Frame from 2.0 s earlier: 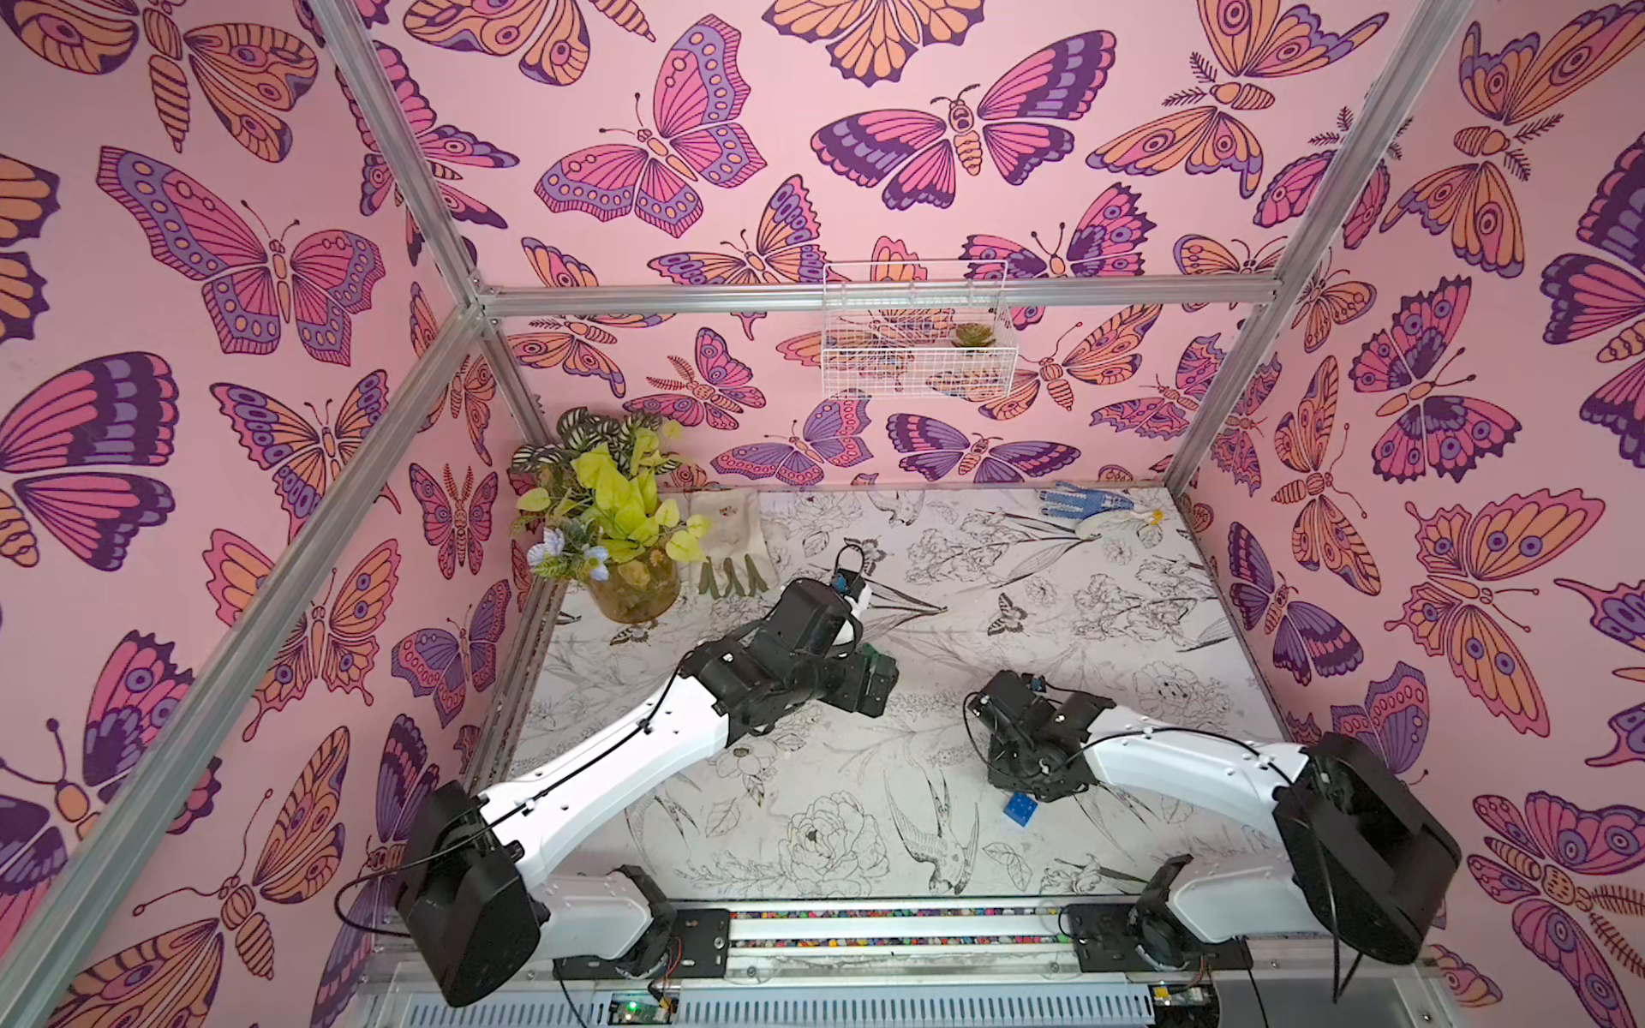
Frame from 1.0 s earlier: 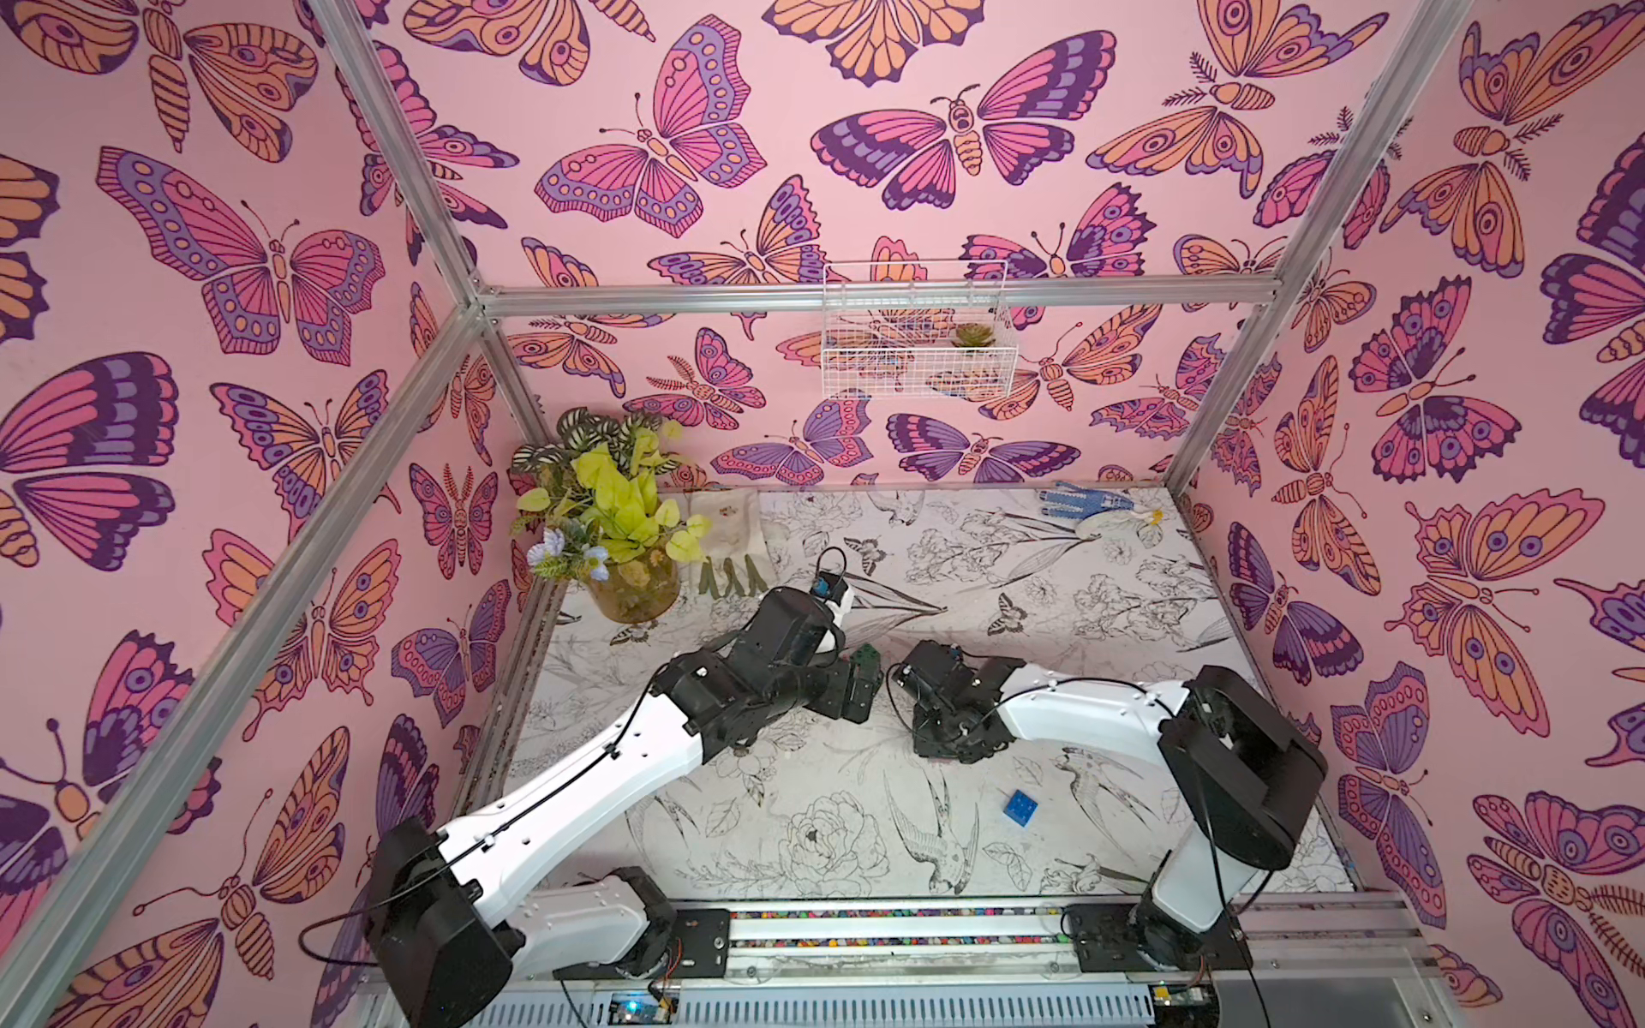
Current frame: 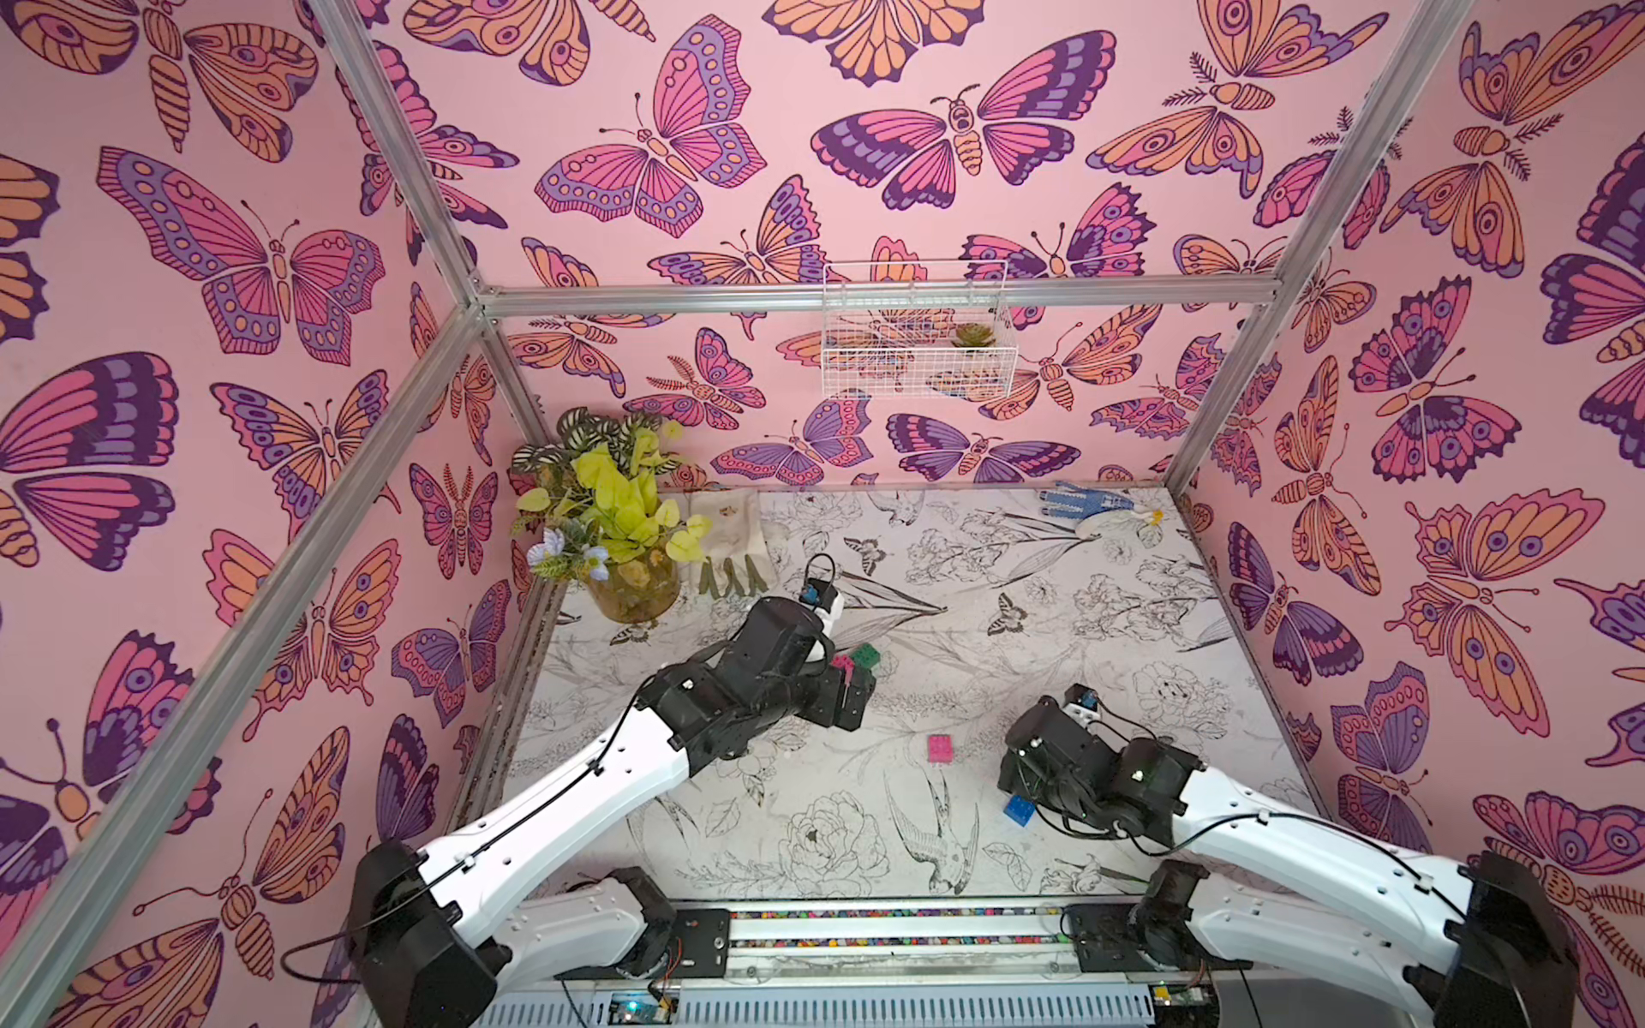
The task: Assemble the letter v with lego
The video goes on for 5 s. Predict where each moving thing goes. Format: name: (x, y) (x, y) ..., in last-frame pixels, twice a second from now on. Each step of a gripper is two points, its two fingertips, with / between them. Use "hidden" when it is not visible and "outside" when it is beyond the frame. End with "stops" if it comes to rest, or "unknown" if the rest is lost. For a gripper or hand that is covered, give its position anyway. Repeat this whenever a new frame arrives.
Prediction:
robot's left gripper: (806, 661)/(873, 684) (811, 675)/(876, 697) (811, 677)/(875, 700) (811, 680)/(874, 704) (809, 682)/(873, 706) (802, 678)/(867, 702) (777, 666)/(845, 688) stops
robot's right gripper: (1003, 764)/(1058, 786) (999, 795)/(1043, 814) (996, 791)/(1030, 807) (1001, 797)/(1024, 808) (998, 797)/(1021, 806) (951, 742)/(974, 735) (972, 750)/(992, 739) (954, 766)/(973, 755) (932, 768)/(951, 758) (913, 761)/(931, 750) (898, 736)/(915, 724)

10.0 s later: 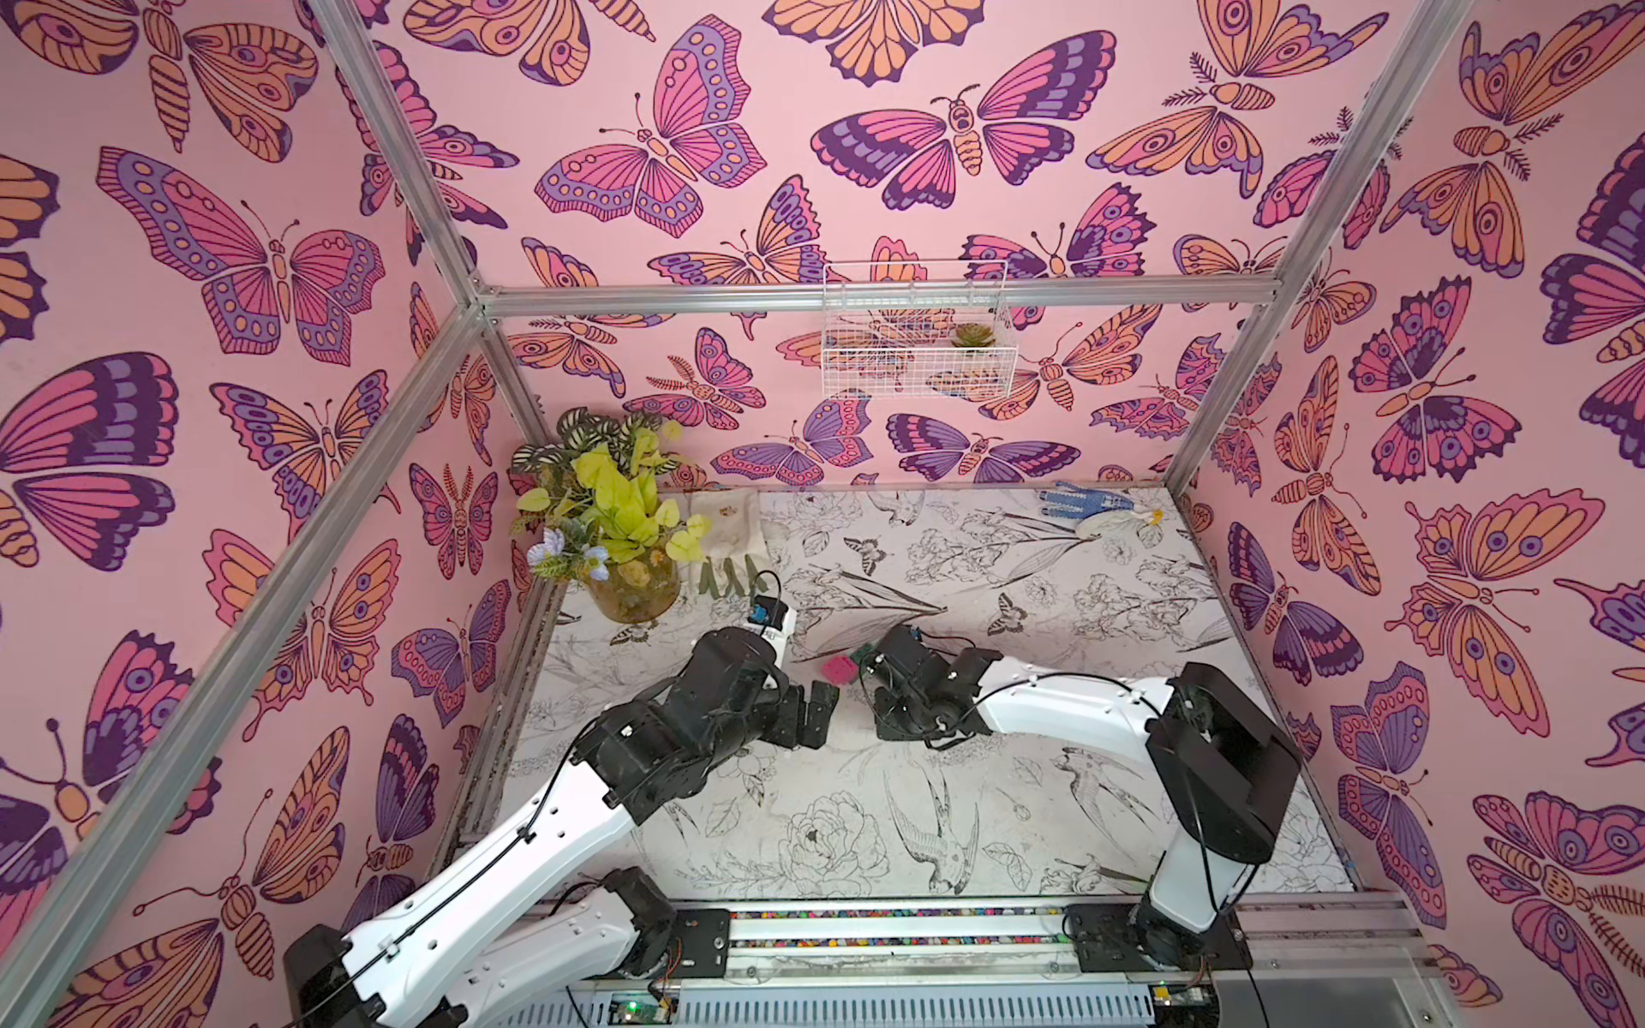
robot's left gripper: (767, 675)/(836, 693) (762, 674)/(832, 692) (762, 675)/(831, 693) (761, 675)/(831, 693) (760, 675)/(830, 693) (758, 678)/(829, 693) (755, 680)/(826, 693) (755, 680)/(826, 693) (777, 683)/(845, 695) (802, 673)/(864, 684) (797, 656)/(859, 665)
robot's right gripper: (885, 726)/(906, 726) (886, 730)/(908, 729) (878, 727)/(900, 726) (895, 753)/(941, 748) (908, 748)/(951, 739) (920, 749)/(950, 733) (913, 743)/(936, 730) (913, 740)/(932, 730) (921, 671)/(942, 664) (929, 654)/(949, 647) (928, 651)/(948, 644)

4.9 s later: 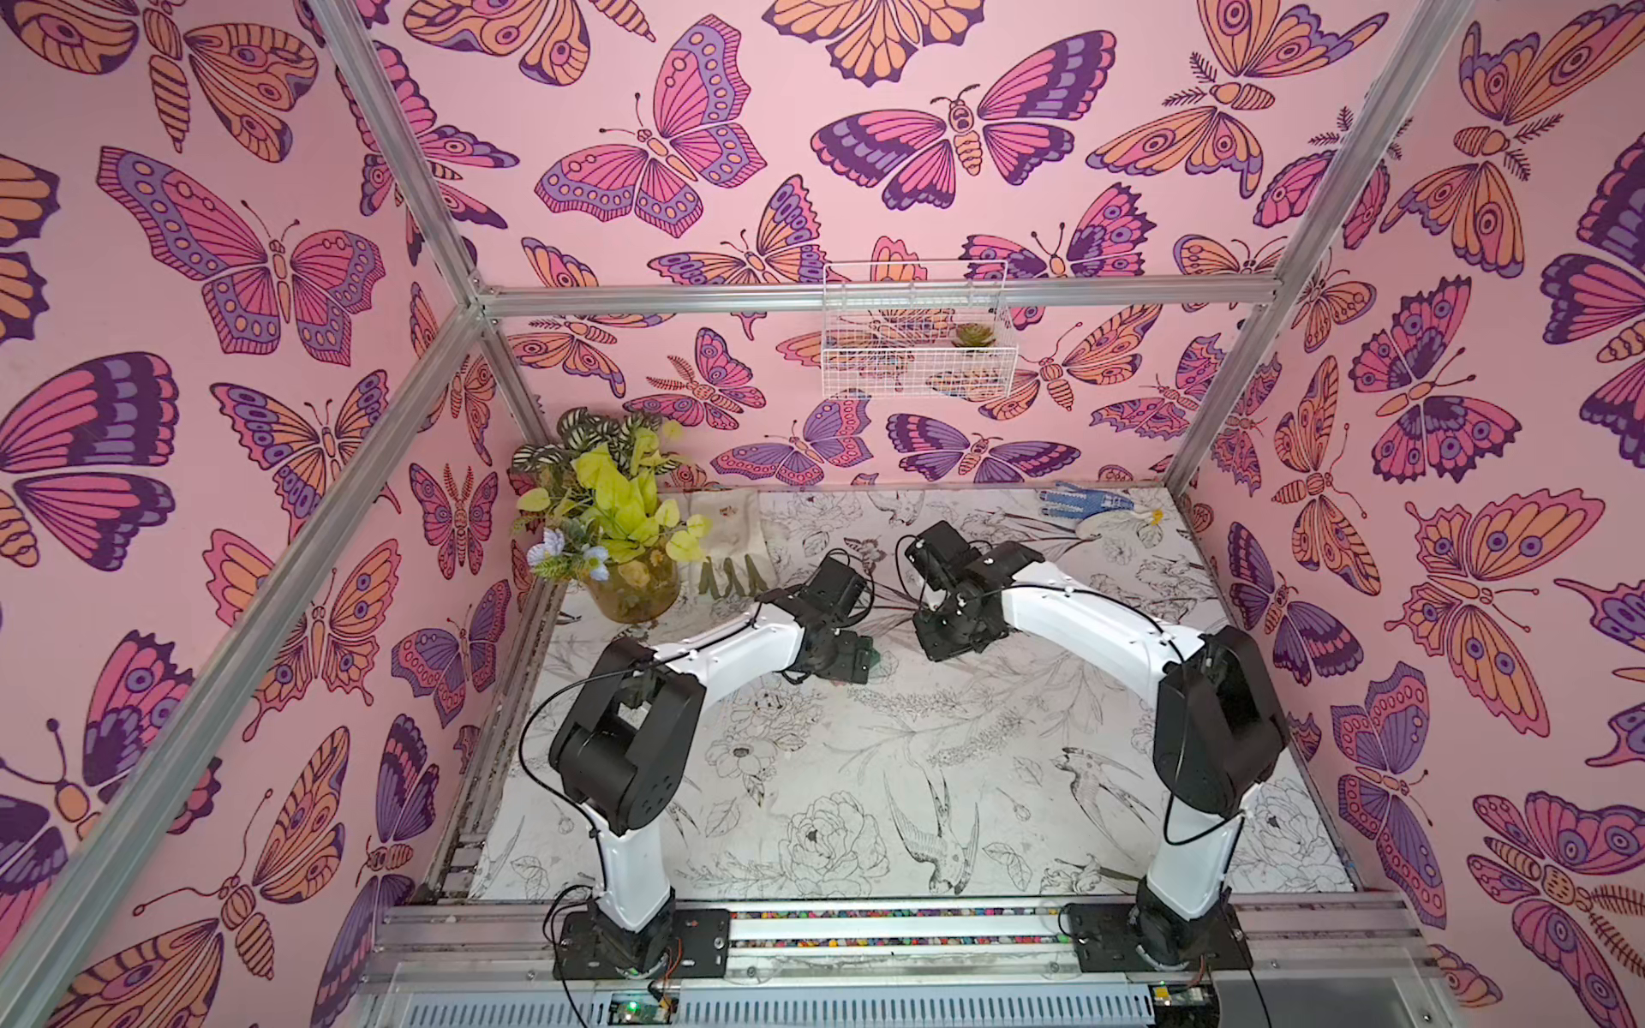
robot's left gripper: (799, 658)/(860, 667) (796, 664)/(857, 672) (792, 674)/(853, 683) (779, 671)/(841, 677) (770, 665)/(832, 669) (766, 660)/(828, 662) (738, 655)/(803, 650) stops
robot's right gripper: (929, 649)/(949, 643) (920, 653)/(939, 646) (913, 649)/(932, 643) (902, 655)/(920, 648) (884, 666)/(901, 657) (872, 683)/(888, 672) (867, 686)/(882, 674) stops

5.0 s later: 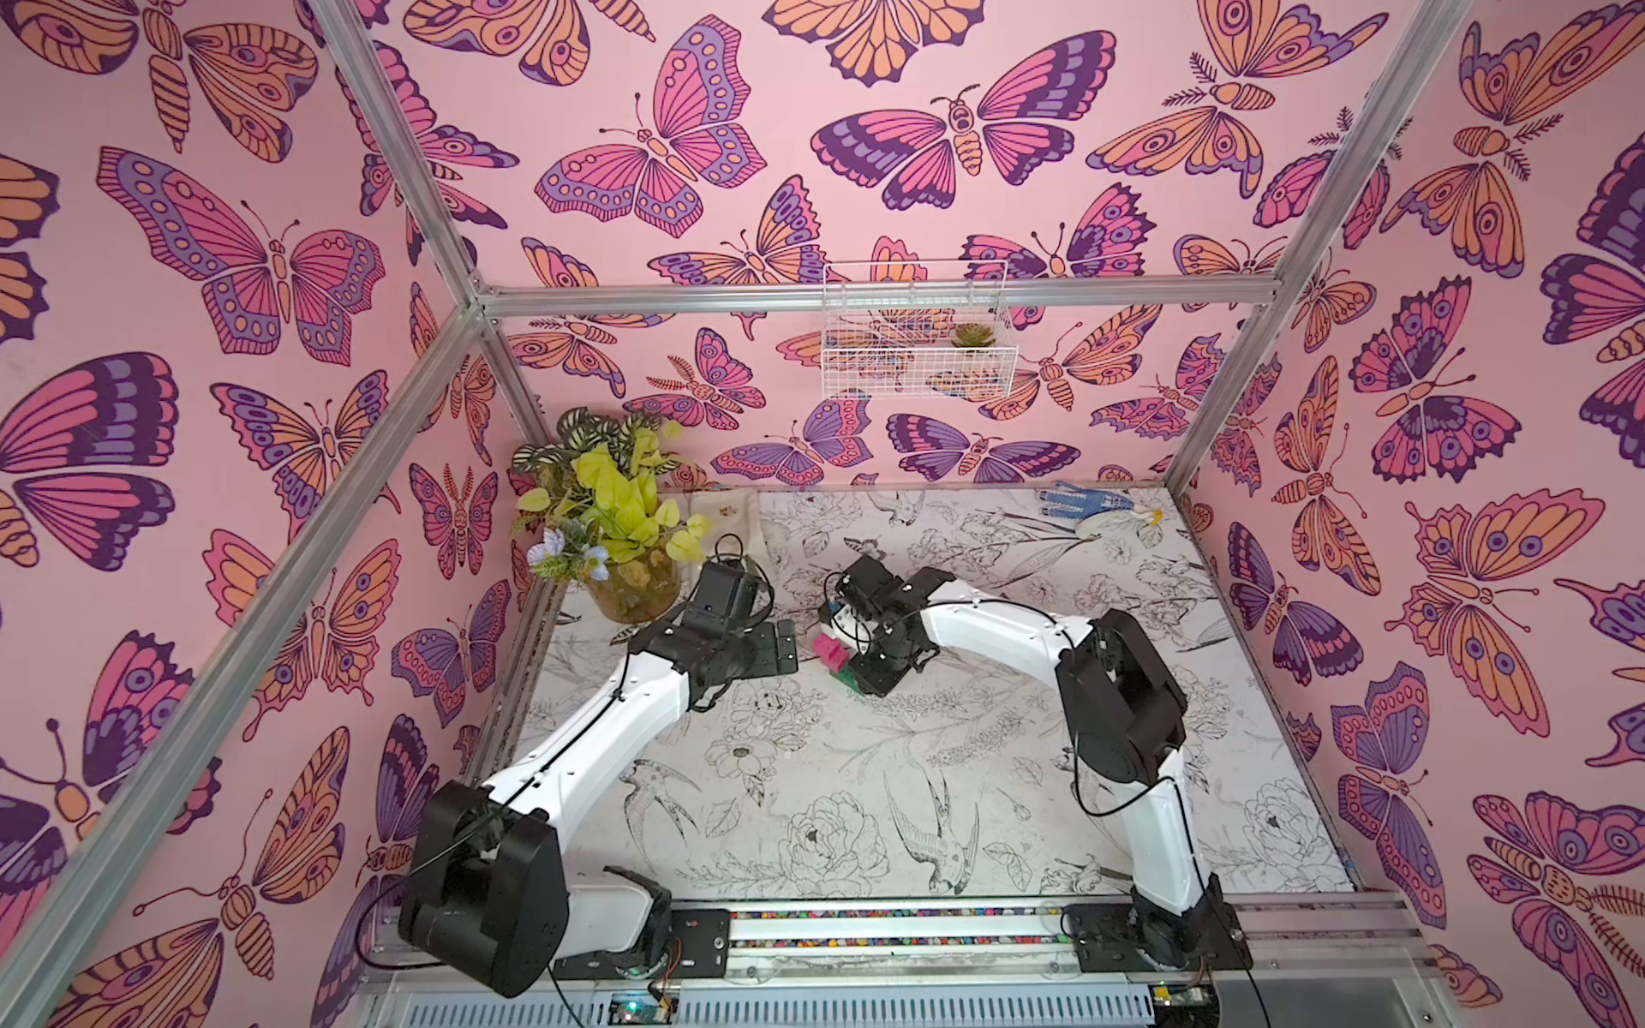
green lego brick: (848, 673) (848, 673) (851, 676) (851, 676) (851, 676) (856, 678) hidden hidden hidden hidden (838, 740)
stepped pink lego piece: (828, 648) (828, 648) (828, 648) (830, 650) (832, 652) (837, 653) (840, 653) (844, 652) (845, 651) (844, 656) (828, 696)
robot's right gripper: (862, 691)/(875, 676) (862, 691)/(875, 677) (863, 691)/(876, 676) (863, 692)/(876, 677) (862, 696)/(876, 682) (868, 699)/(883, 685) (867, 699)/(883, 686) (867, 708)/(896, 684) (859, 700)/(884, 680) (858, 704)/(874, 692) (849, 750)/(861, 739)

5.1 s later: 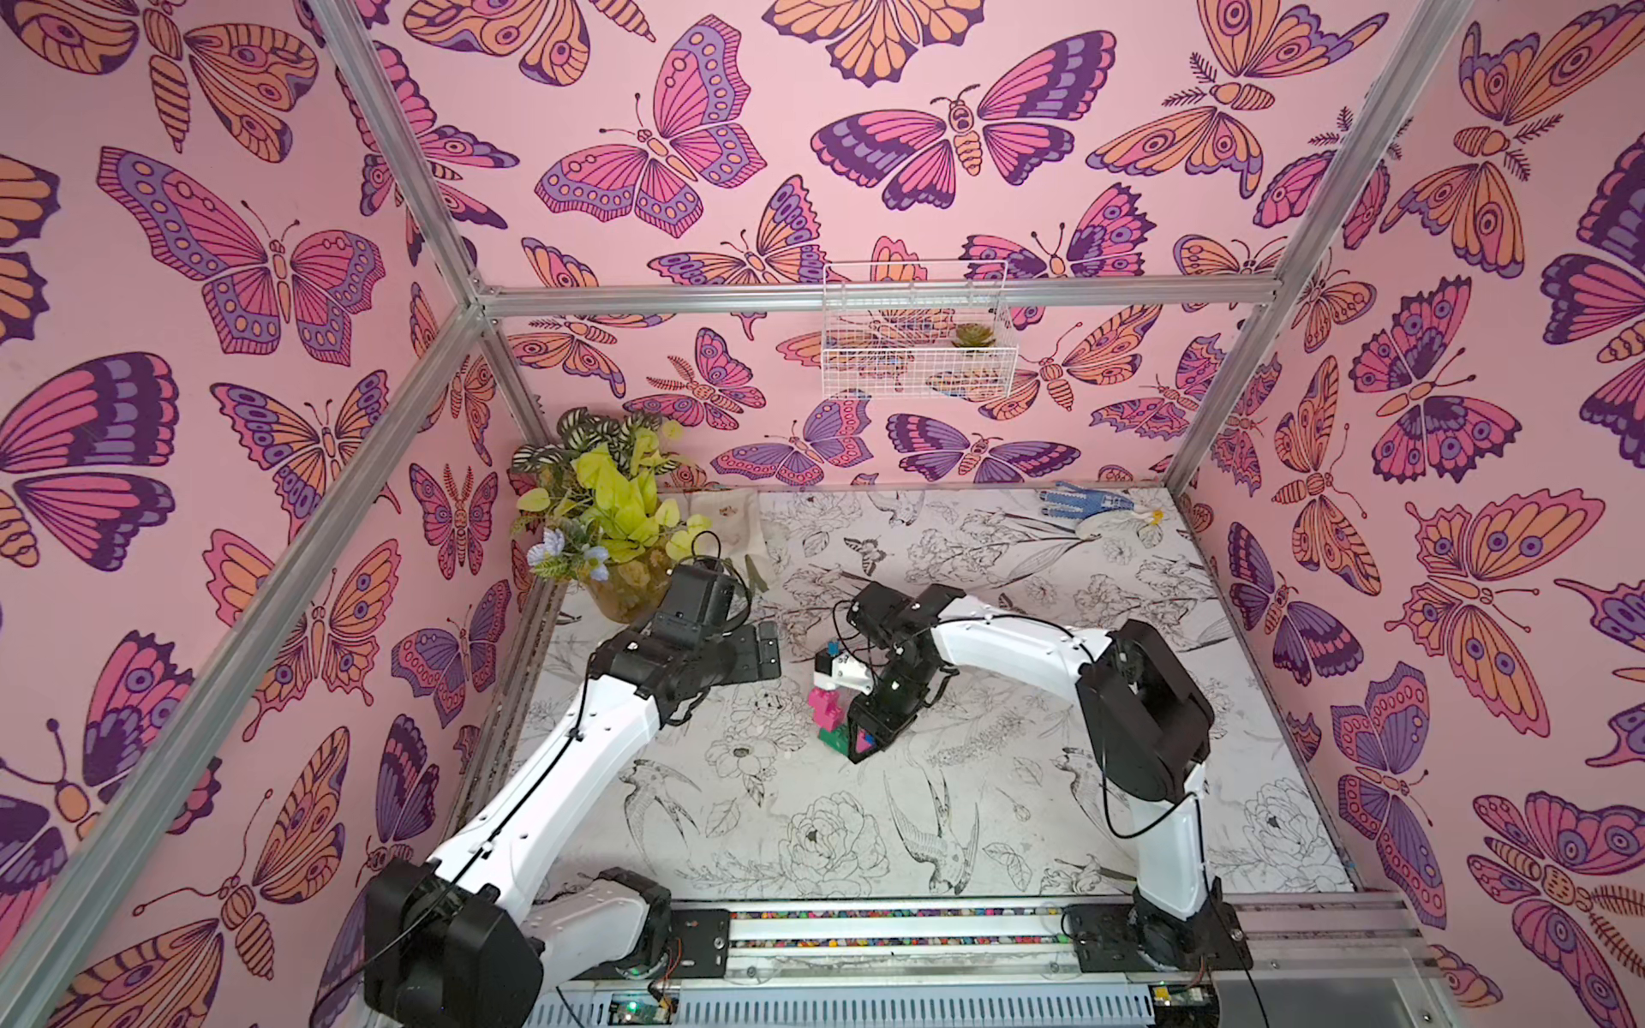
blue lego brick: (876, 738) (886, 764) (892, 768) (892, 768) (892, 768) (892, 768) (892, 768) (897, 754) (908, 717) stops
small pink lego brick: (861, 740) (868, 767) (873, 773) (871, 771) (871, 771) (871, 771) (871, 771) (879, 759) (897, 729) stops
green lego brick: (838, 740) (841, 768) (844, 768) (846, 766) (846, 766) (846, 766) (846, 766) (854, 758) (876, 740) stops
robot's left gripper: (706, 655)/(774, 647) (702, 658)/(772, 649) (702, 658)/(772, 649) (705, 657)/(774, 648) (719, 658)/(784, 653) (774, 733)/(838, 741) (762, 780)/(828, 791) (788, 763)/(853, 776) (831, 739)/(894, 749) (795, 645)/(863, 652) (639, 637)/(710, 634)
robot's right gripper: (850, 760)/(862, 750) (854, 788)/(866, 780) (858, 768)/(878, 756) (881, 696)/(925, 676) (977, 649)/(1043, 636) (1064, 648)/(1138, 660) (1061, 648)/(1134, 662) (1061, 648)/(1134, 662) (1045, 651)/(1115, 664) (1034, 648)/(1099, 658) (1068, 661)/(1133, 672)

